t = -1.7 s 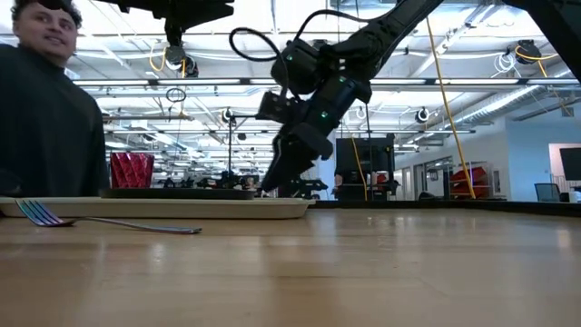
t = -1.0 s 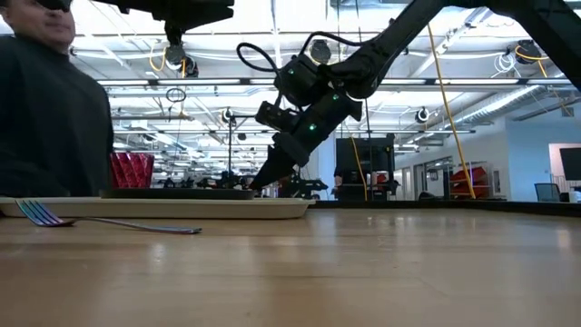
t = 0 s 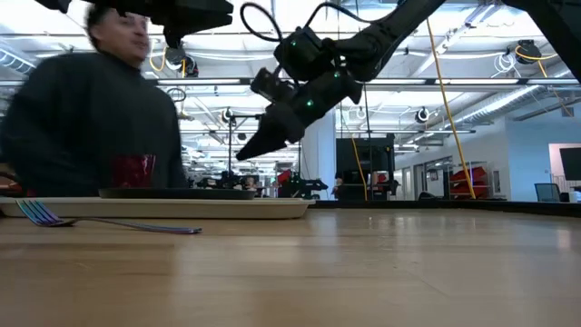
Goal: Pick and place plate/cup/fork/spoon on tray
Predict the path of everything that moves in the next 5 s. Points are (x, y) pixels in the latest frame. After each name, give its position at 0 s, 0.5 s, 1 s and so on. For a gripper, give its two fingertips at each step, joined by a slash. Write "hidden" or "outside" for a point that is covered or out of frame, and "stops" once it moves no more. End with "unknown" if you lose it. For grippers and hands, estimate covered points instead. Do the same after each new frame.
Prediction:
robot's left gripper: (233, 19)/(233, 9) (232, 23)/(233, 13) (232, 22)/(233, 13) (229, 17)/(230, 9) (228, 20)/(230, 13) (228, 24)/(229, 17) (228, 25)/(229, 18) (229, 15)/(230, 7) (228, 14)/(229, 5) (228, 12)/(229, 3) outside
robot's right gripper: (239, 159)/(239, 157) (246, 179)/(243, 177) (248, 187)/(247, 184) (249, 190)/(248, 188) (244, 204)/(243, 201) (238, 197)/(238, 194) (261, 206)/(259, 204) (301, 200)/(297, 196) (313, 211)/(309, 207) (299, 174)/(297, 172) (341, 188)/(336, 183)

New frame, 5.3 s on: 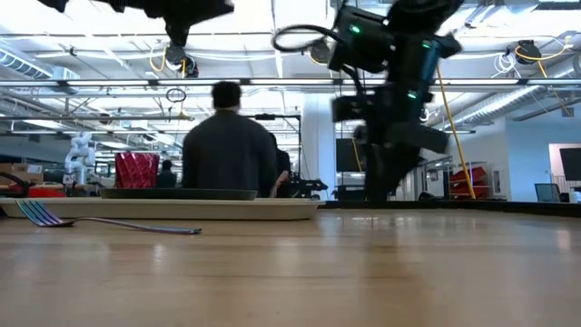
iridescent metal fork: (107, 220) (107, 220) (107, 220) (107, 220) (107, 220) (123, 207) (180, 157) (236, 112) (257, 137) (276, 159) (277, 160)
robot's left gripper: (233, 8)/outside (191, 82)/(186, 74) (129, 173)/(117, 170) (103, 204)/(89, 205) (93, 227)/(77, 231) (81, 239)/(79, 239) (117, 173)/(116, 173) (219, 121)/(218, 121) (264, 130)/(264, 130) (270, 152)/(270, 152) (276, 156)/(276, 156)
robot's right gripper: (378, 202)/(369, 195) (389, 164)/(385, 161) (386, 143)/(384, 142) (384, 143)/(383, 142) (385, 143)/(384, 143) (384, 143)/(384, 142) (384, 143)/(382, 142) (403, 147)/(399, 144) (403, 116)/(400, 115) (406, 119)/(405, 118) (386, 84)/(388, 83)

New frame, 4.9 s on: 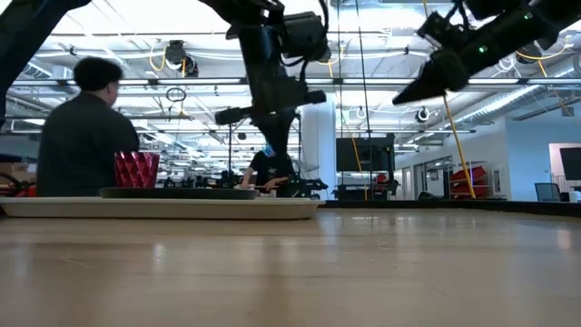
iridescent metal fork: (277, 159) (277, 165) (275, 179) hidden hidden hidden hidden hidden hidden hidden hidden
robot's left gripper: (282, 156)/(281, 156) (278, 162)/(278, 162) (276, 186)/(275, 186) (279, 184)/(273, 186) (301, 164)/(297, 167) (294, 153)/(296, 157) (324, 153)/(326, 154) (302, 134)/(303, 134) (282, 144)/(285, 143) (277, 122)/(278, 121) (264, 125)/(265, 124)
robot's right gripper: (390, 96)/(391, 94) (389, 78)/(393, 77) (384, 61)/(390, 61) (384, 59)/(389, 58) (383, 56)/(388, 55) (383, 56)/(389, 54) (384, 64)/(390, 63) (368, 103)/(374, 102) (317, 127)/(322, 128) (291, 165)/(295, 166) (282, 177)/(285, 179)

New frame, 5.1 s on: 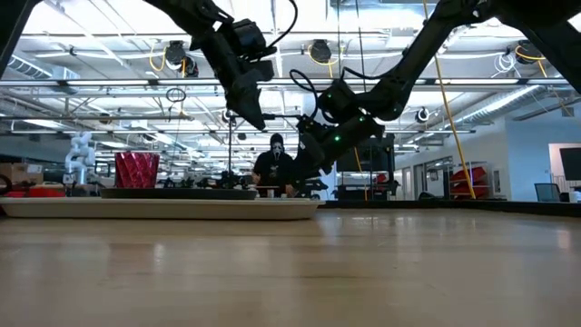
robot's left gripper: (262, 129)/(264, 128) (259, 141)/(260, 140) (262, 118)/(263, 117) (250, 114)/(251, 113) (248, 116)/(249, 116) (245, 119)/(246, 118) (244, 120)/(245, 119) (243, 121)/(243, 121) (243, 122)/(244, 121) (241, 131)/(241, 130) (241, 132)/(241, 131)
robot's right gripper: (283, 177)/(287, 179) (279, 167)/(284, 169) (284, 190)/(290, 192) (283, 196)/(289, 197) (278, 195)/(283, 197) (283, 200)/(289, 203) (288, 196)/(293, 196) (290, 202)/(290, 199) (285, 204)/(286, 202) (275, 211)/(276, 208) (268, 207)/(270, 204)

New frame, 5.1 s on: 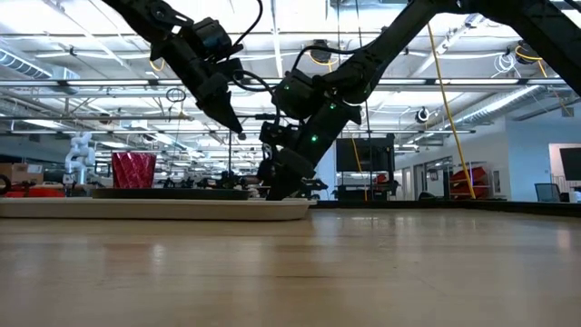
robot's left gripper: (241, 132)/(241, 131) (241, 132)/(241, 131) (241, 132)/(241, 131) (241, 132)/(242, 131) (241, 132)/(242, 131) (238, 137)/(238, 136) (238, 137)/(238, 137) (238, 137)/(238, 137) (238, 137)/(238, 137) (257, 117)/(259, 116) (265, 74)/(266, 73)
robot's right gripper: (268, 206)/(270, 203) (275, 209)/(278, 206) (274, 208)/(277, 206) (272, 209)/(276, 206) (265, 206)/(269, 204) (266, 200)/(269, 199) (261, 199)/(266, 198) (260, 200)/(265, 200) (257, 193)/(262, 193) (314, 184)/(318, 184) (450, 158)/(459, 156)

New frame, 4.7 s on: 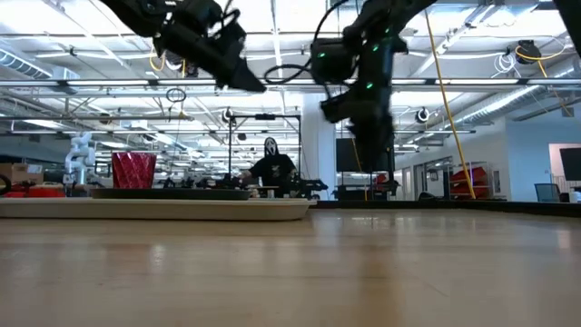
spoon with wooden handle: hidden hidden hidden hidden hidden hidden hidden (410, 193) (365, 176) (336, 174) (320, 167)
robot's left gripper: (265, 91)/(266, 90) (265, 75)/(266, 75) (265, 75)/(266, 75) (267, 75)/(268, 75) (268, 75)/(268, 74) (268, 77)/(269, 76) (268, 77)/(268, 76) (269, 75)/(269, 75) (264, 81)/(264, 80) (264, 80)/(264, 80) (256, 80)/(256, 80)
robot's right gripper: (368, 170)/(372, 169) (497, 167)/(513, 166) outside outside outside outside (504, 223)/(505, 223) (365, 187)/(365, 187) (340, 167)/(340, 167) (315, 156)/(315, 156) (306, 166)/(306, 166)

